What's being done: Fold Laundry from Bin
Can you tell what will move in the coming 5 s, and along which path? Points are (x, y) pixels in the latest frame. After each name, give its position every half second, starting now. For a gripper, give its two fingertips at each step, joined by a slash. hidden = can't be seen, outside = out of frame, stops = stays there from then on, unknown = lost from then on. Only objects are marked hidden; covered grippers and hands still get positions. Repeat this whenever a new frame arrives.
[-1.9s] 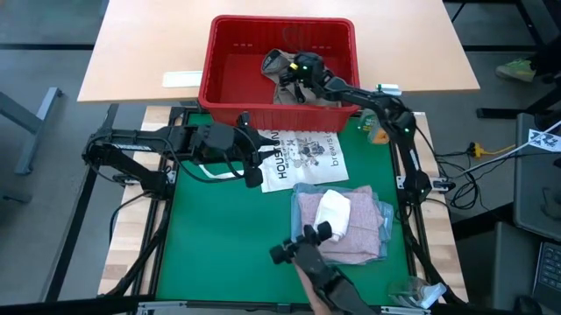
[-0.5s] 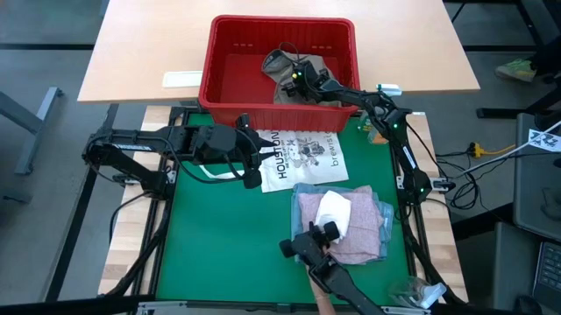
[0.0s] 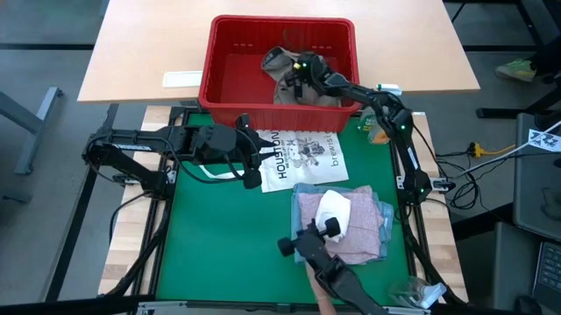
beige shorts: (299, 81) (303, 77) (306, 70) (310, 65) (307, 69) (307, 69) (308, 69) (311, 68) (317, 67) (315, 75) (312, 83)
robot's left gripper: (276, 146)/(278, 152) (275, 146)/(277, 153) (264, 118)/(267, 124) (258, 104)/(261, 110) (256, 98)/(259, 104) (268, 108)/(270, 113) (267, 98)/(272, 106) (270, 89)/(277, 98) (276, 93)/(276, 94) (269, 83)/(269, 83) (269, 86)/(269, 87)
robot's right gripper: (302, 68)/(303, 68) (304, 42)/(305, 42) (313, 19)/(313, 19) (329, 10)/(329, 10) (328, 14)/(328, 14) (328, 14)/(328, 14) (328, 14)/(328, 14) (326, 16)/(327, 16) (341, 15)/(341, 15) (341, 25)/(341, 25) (338, 31)/(345, 25)

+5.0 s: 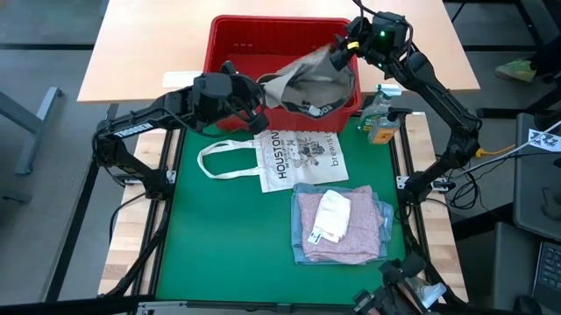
beige shorts: (312, 84) (309, 90) (305, 97) (300, 100) (295, 99) (299, 93) (307, 81) (307, 74) stops
robot's left gripper: (269, 86)/(269, 87) (271, 88)/(272, 89) (272, 88)/(273, 89) (272, 88)/(273, 89) (274, 91)/(275, 92) (275, 91)/(276, 91) (270, 82)/(275, 93) (276, 115)/(281, 126) (282, 119)/(287, 126) (282, 104)/(288, 110) (285, 102)/(292, 108)
robot's right gripper: (338, 32)/(346, 25) (339, 41)/(347, 35) (311, 93)/(310, 87) (287, 110)/(290, 101) (279, 102)/(282, 92) (283, 90)/(283, 88) (310, 48)/(310, 48) (328, 30)/(328, 30) stops

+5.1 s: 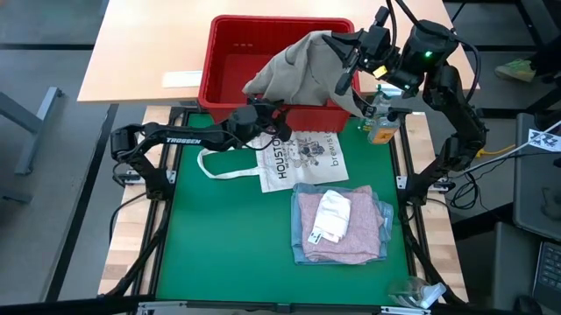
beige shorts: (307, 74) (307, 76) (307, 76) (308, 74) (304, 70) (293, 69) (285, 78) (289, 123) (296, 143) (300, 158) (305, 184)
robot's left gripper: (285, 101)/(291, 107) (288, 100)/(295, 105) (285, 97)/(292, 102) (288, 97)/(289, 98) (273, 86)/(273, 86) (209, 58)/(209, 58) (199, 78)/(199, 78) (211, 150)/(211, 150) (217, 184)/(217, 184) (222, 218)/(222, 218) (250, 251)/(250, 251)
robot's right gripper: (327, 32)/(327, 32) (325, 35)/(325, 35) (324, 37)/(324, 37) (324, 37)/(324, 37) (334, 22)/(334, 22) (344, 4)/(344, 3) (343, 29)/(343, 28) (336, 124)/(336, 124) (344, 181)/(343, 180) (356, 217)/(356, 216) (378, 238)/(378, 237)

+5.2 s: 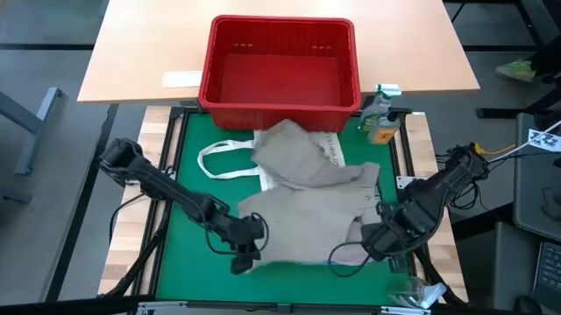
robot's left gripper: (259, 257)/(259, 258) (260, 236)/(262, 243) (250, 201)/(253, 205) (239, 202)/(241, 204) (230, 200)/(230, 201) (236, 205)/(237, 206) (255, 205)/(255, 206) (259, 201)/(259, 202) stops
robot's right gripper: (388, 245)/(387, 245) (391, 250)/(391, 249) (388, 247)/(388, 247) (386, 245)/(386, 244) (388, 250)/(386, 241) (382, 226)/(380, 216) (373, 181)/(376, 172) (359, 174)/(362, 167) (363, 166)/(368, 160) (359, 167)/(364, 162) (359, 171)/(363, 166)

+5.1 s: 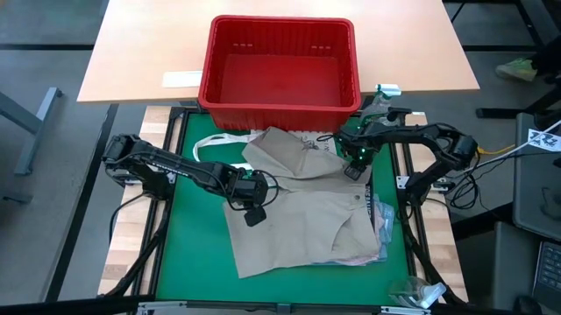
beige shorts: (302, 206) (302, 205) (301, 205) (300, 207) (298, 210) (301, 220) stops
robot's left gripper: (259, 200)/(260, 201) (264, 196)/(265, 197) (278, 183)/(280, 189) (286, 162)/(290, 171) (286, 159)/(289, 167) (286, 160)/(288, 170) (275, 163)/(277, 173) (245, 205)/(247, 215) (239, 215)/(240, 225) (240, 214)/(242, 223) (241, 211)/(242, 215)
robot's right gripper: (359, 171)/(362, 167) (362, 164)/(363, 163) (361, 161)/(361, 160) (354, 184)/(354, 183) (344, 192)/(344, 192) (359, 240)/(359, 239) (357, 249)/(357, 247) stops

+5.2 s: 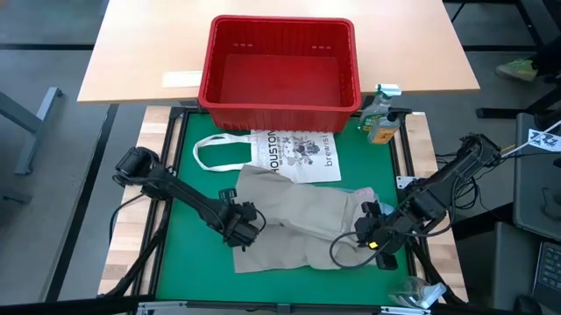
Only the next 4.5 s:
beige shorts: (302, 223) (302, 226) (302, 230) stops
robot's left gripper: (239, 214)/(239, 214) (233, 205)/(233, 205) (233, 236)/(233, 236) (245, 265)/(245, 265) (241, 267)/(242, 271) (238, 268)/(240, 277) (233, 246)/(235, 253) (231, 215)/(236, 220) (235, 218)/(240, 223) (239, 218)/(240, 219)
robot's right gripper: (359, 247)/(358, 246) (365, 230)/(365, 229) (375, 242)/(375, 241) (373, 257)/(373, 256) (378, 268)/(378, 266) (381, 273)/(379, 262) (382, 262)/(380, 251) (377, 259)/(376, 247) (393, 268)/(391, 257) (376, 264)/(374, 252)

